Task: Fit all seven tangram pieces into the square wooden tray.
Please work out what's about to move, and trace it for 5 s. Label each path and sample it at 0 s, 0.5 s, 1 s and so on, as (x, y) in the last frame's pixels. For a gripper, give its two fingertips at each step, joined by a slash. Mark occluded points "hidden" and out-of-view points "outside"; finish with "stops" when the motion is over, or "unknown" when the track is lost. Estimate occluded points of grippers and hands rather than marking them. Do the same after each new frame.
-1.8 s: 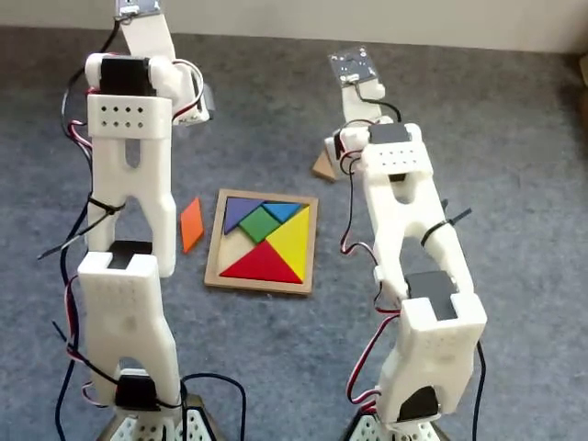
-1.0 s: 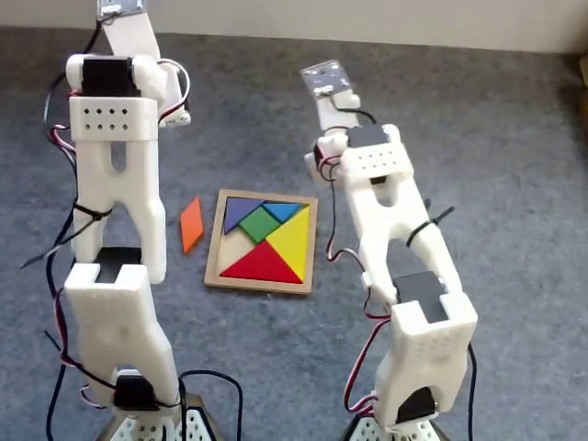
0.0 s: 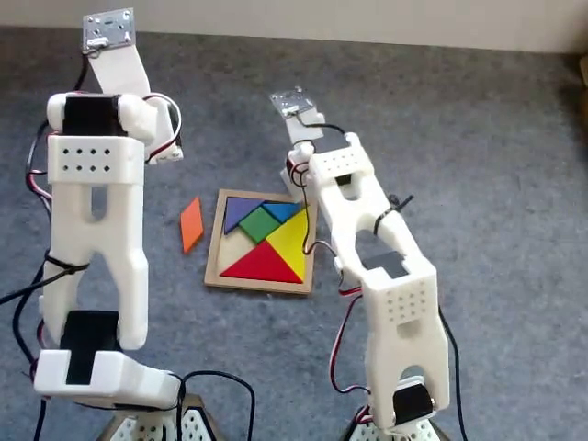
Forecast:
left gripper: (141, 161)/(173, 155) (139, 162)/(171, 156) (140, 166)/(172, 161) (141, 172)/(173, 166) (141, 175)/(172, 170) (141, 179)/(172, 174) (140, 184)/(170, 179) (135, 192)/(164, 185) stops
right gripper: (329, 180)/(304, 192) (329, 180)/(304, 192) (329, 180)/(304, 190) (328, 179)/(304, 188) (324, 174)/(298, 183) (320, 169)/(293, 178) (320, 167)/(292, 176) (324, 172)/(298, 179) (328, 179)/(305, 186) (317, 182)/(297, 189) (313, 184)/(294, 191)

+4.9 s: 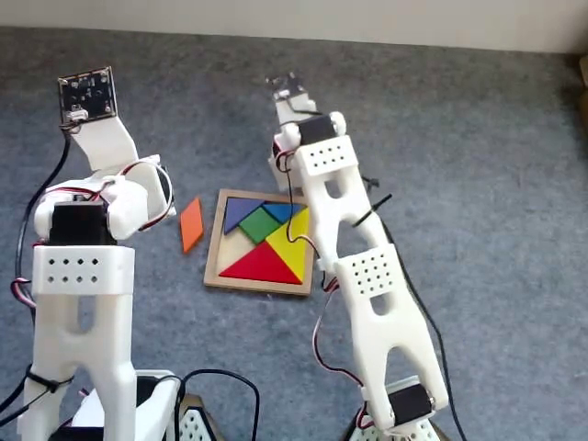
left gripper: (134, 194)/(163, 186) (134, 194)/(163, 186) (134, 194)/(162, 187) (132, 194)/(160, 187) (129, 196)/(156, 189) (120, 205)/(147, 195) (112, 213)/(138, 201) (104, 214)/(129, 200) stops
right gripper: (305, 184)/(287, 191) (342, 186)/(324, 193) (368, 191)/(351, 197) (349, 206)/(331, 214) (329, 221)/(313, 232) (307, 239)/(298, 252) (285, 256)/(282, 272) (261, 250)/(265, 268) (243, 219)/(259, 263) (282, 225)/(267, 262) (292, 230)/(264, 255)

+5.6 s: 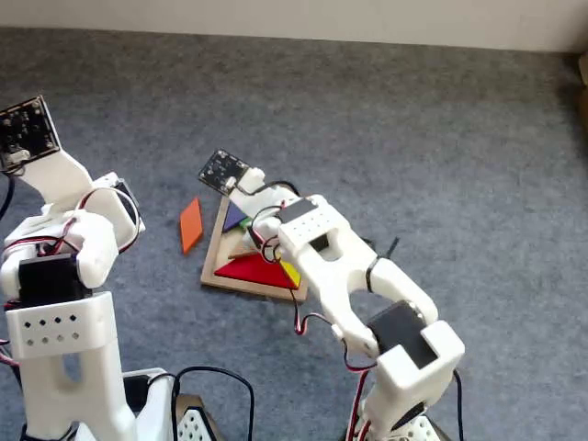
small tan wooden triangle: (244, 249) (237, 252) hidden hidden hidden (256, 236) stops
orange parallelogram: (191, 224) (191, 224) (191, 224) (191, 224) (191, 224) (191, 224) (191, 225) (191, 225) (191, 226) (195, 224) (219, 223)
left gripper: (103, 214)/(128, 199) (103, 214)/(128, 199) (103, 214)/(128, 199) (103, 214)/(128, 199) (104, 213)/(128, 199) (104, 213)/(129, 198) (126, 220)/(156, 210) (147, 228)/(183, 222) (169, 235)/(210, 234) (183, 230)/(209, 232) (207, 225)/(235, 232)
right gripper: (277, 224)/(253, 247) (262, 224)/(241, 248) (255, 233)/(236, 255) (267, 228)/(247, 249) (278, 223)/(258, 243) (289, 218)/(268, 238) (324, 241)/(302, 258) (358, 265)/(336, 279) (392, 289)/(369, 300) (397, 299)/(375, 307) (391, 294)/(369, 302)

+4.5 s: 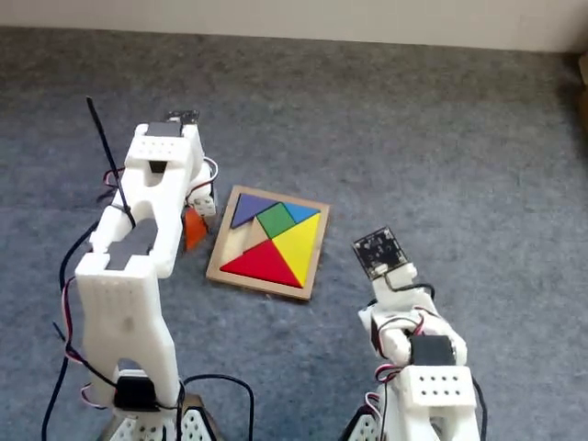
orange parallelogram: (195, 224) (219, 223) (233, 244) stops
left gripper: (183, 230)/(209, 232) (207, 225)/(235, 232) (220, 239)/(252, 247) (215, 236)/(245, 244) (188, 227)/(217, 234) (154, 249)/(183, 253) (159, 283)/(187, 287) (159, 292)/(187, 296) (158, 294)/(186, 298) (161, 302)/(184, 305) (164, 310)/(182, 312)
right gripper: (397, 299)/(375, 307) (391, 294)/(369, 302) (391, 289)/(369, 297) (393, 288)/(370, 294) (402, 280)/(375, 282) (405, 277)/(377, 277) stops

